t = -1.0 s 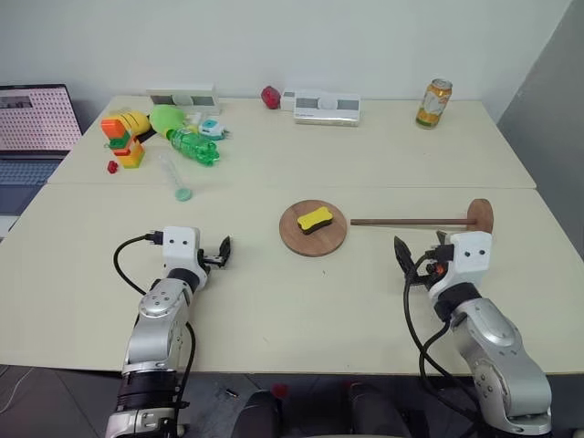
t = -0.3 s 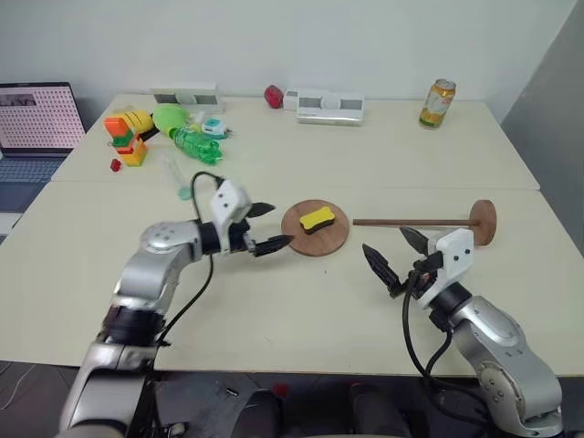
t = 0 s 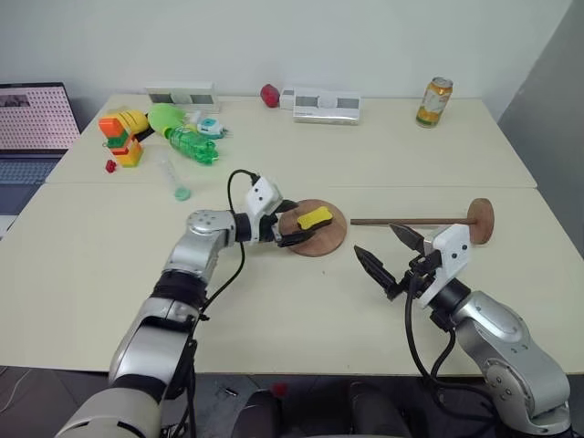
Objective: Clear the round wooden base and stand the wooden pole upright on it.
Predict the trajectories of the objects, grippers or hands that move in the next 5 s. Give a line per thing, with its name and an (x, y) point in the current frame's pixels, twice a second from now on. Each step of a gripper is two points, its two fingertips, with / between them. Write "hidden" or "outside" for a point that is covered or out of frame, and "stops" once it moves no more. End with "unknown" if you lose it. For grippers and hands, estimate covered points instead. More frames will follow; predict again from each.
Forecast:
yellow and black sponge: (316, 220) (316, 220) (312, 209) (230, 192) (117, 188) (130, 207) stops
wooden pole with disc top: (436, 222) (436, 222) (436, 222) (436, 222) (436, 222) (436, 222) (436, 222) (436, 222) (432, 217) (430, 213) (394, 183)
left gripper: (298, 204)/(316, 233) (306, 212)/(319, 230) (304, 205)/(313, 219) (222, 190)/(234, 197) (105, 183)/(123, 180) (110, 199)/(141, 196) (151, 190)/(194, 196) (300, 191)/(320, 227) (329, 200)/(341, 242) (329, 201)/(341, 242) (300, 216)/(320, 252)
right gripper: (354, 245)/(390, 224) (350, 251)/(385, 229) (343, 249)/(377, 224) (327, 252)/(357, 220) (314, 255)/(337, 217) (324, 257)/(348, 225) (361, 243)/(386, 225) (435, 211)/(457, 218) (448, 195)/(463, 206) (438, 200)/(450, 206) (393, 172)/(403, 175)

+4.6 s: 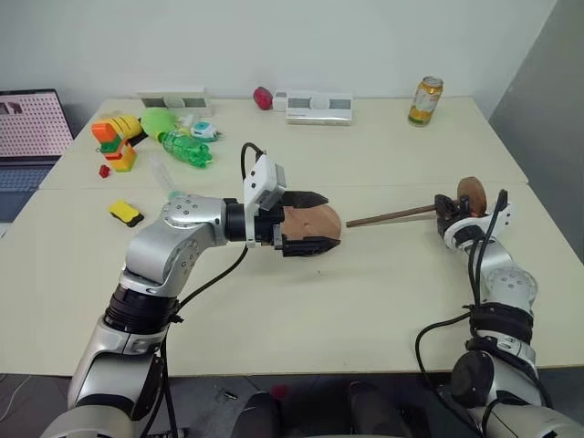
wooden pole with disc top: (430, 208) (381, 174) (332, 139) (321, 141) (319, 144) (321, 145) (322, 150) (318, 152) (315, 155) (317, 160) (315, 154)
left gripper: (328, 201)/(341, 242) (289, 221)/(312, 255) (250, 242)/(283, 269) (247, 246)/(282, 272) (251, 246)/(286, 271) (252, 246)/(286, 272) (252, 245)/(286, 271) (251, 247)/(285, 273) stops
right gripper: (437, 195)/(449, 202) (377, 164)/(387, 165) (317, 132)/(325, 128) (305, 135)/(312, 129) (303, 138)/(310, 132) (305, 138)/(312, 133) (306, 144)/(314, 140) (301, 150)/(309, 145) (298, 156)/(305, 150) (299, 161)/(306, 154) (299, 183)/(311, 172)

